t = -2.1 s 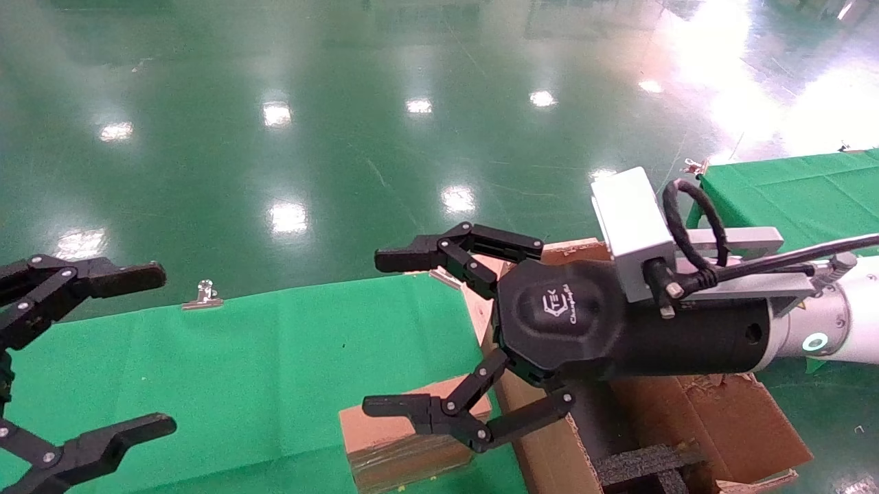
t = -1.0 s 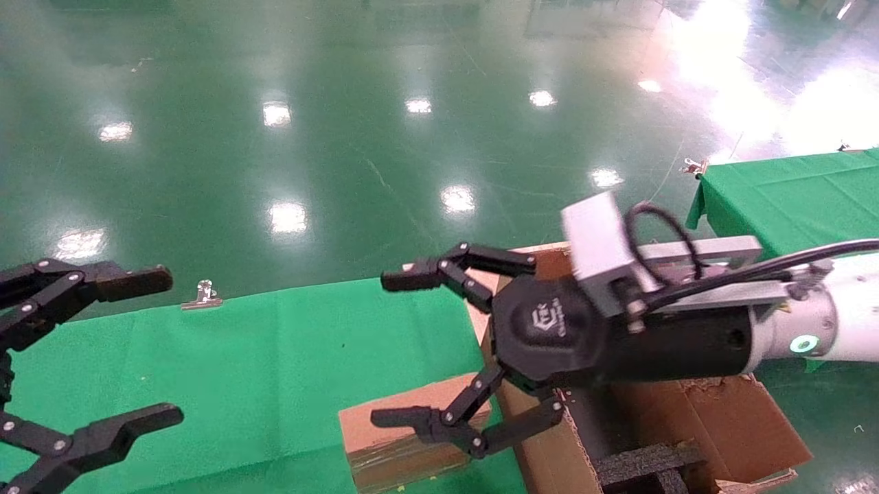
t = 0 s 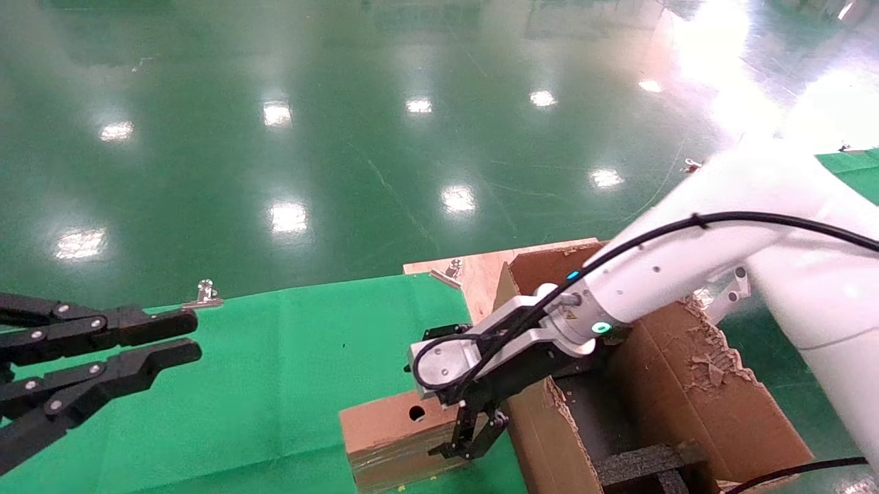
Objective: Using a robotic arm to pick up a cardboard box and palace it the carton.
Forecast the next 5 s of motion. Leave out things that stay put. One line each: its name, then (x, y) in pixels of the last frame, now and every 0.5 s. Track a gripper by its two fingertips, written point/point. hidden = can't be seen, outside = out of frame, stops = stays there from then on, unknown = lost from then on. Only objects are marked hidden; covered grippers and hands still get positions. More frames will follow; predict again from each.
small cardboard box: (413, 434) (413, 434) (413, 434) (413, 431) (426, 407) (491, 350) (555, 292) (641, 283) (712, 323) (712, 327) (710, 333)
robot's left gripper: (128, 364)/(123, 324) (129, 349)/(127, 338) (128, 356)/(125, 331) (121, 386)/(113, 308) (105, 413)/(95, 293) (98, 422)/(88, 289) stops
robot's right gripper: (428, 445)/(410, 378) (435, 443)/(409, 382) (432, 442)/(409, 387) (424, 433)/(409, 397) (413, 406)/(407, 390) (425, 291)/(419, 277) (493, 260)/(488, 247) (642, 269)/(639, 256) (727, 319)/(723, 307) (710, 319)/(709, 308) (710, 312)/(715, 307)

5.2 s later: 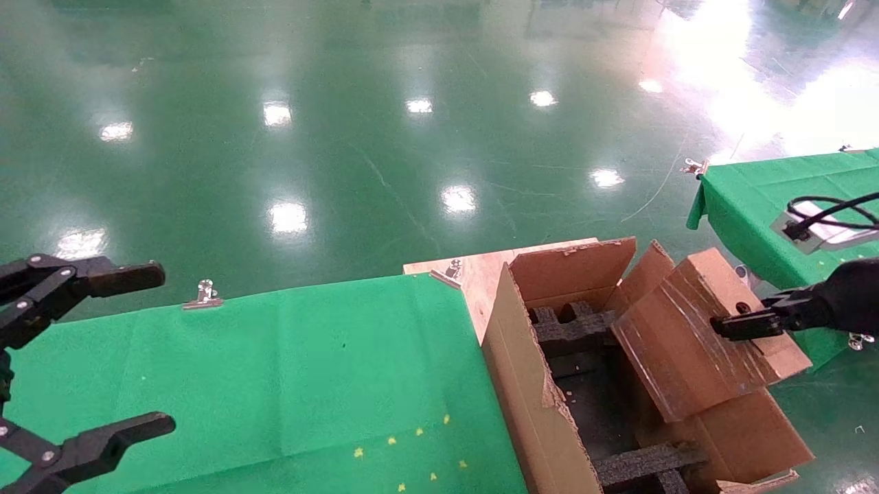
small cardboard box: (709, 335) (703, 346) (696, 357) (683, 368) (670, 373) (663, 383) (659, 388) (657, 387) (646, 395) (639, 401) (639, 401)
robot's right gripper: (713, 317)/(720, 314) (711, 333)/(718, 330) (700, 343)/(707, 340) (685, 353)/(693, 351) (671, 360)/(678, 358) (659, 372)/(666, 369) (653, 381)/(659, 379) (651, 381)/(659, 377) (646, 364)/(667, 356) (614, 297)/(646, 279) (527, 259)/(554, 224)

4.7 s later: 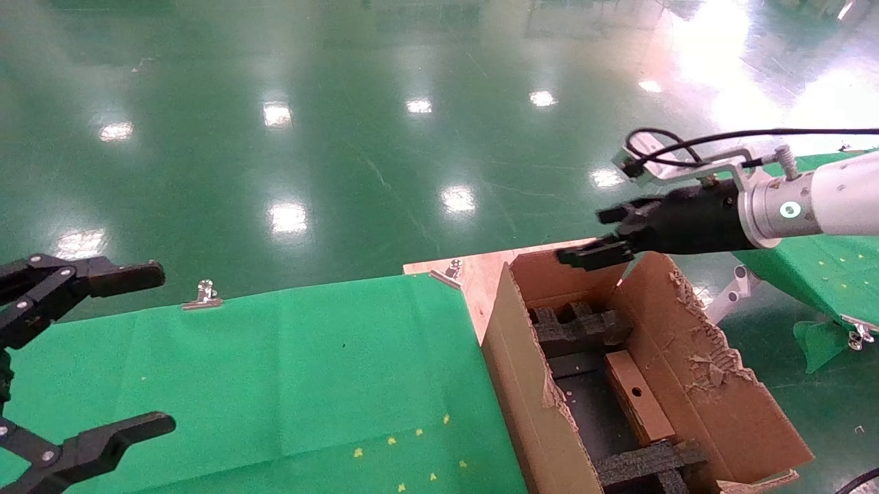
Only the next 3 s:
robot's right gripper: (577, 268)/(609, 245) (514, 262)/(540, 224) (466, 280)/(488, 235) (405, 309)/(422, 249) (371, 339)/(382, 258) (374, 368)/(380, 263) (389, 382)/(394, 266)

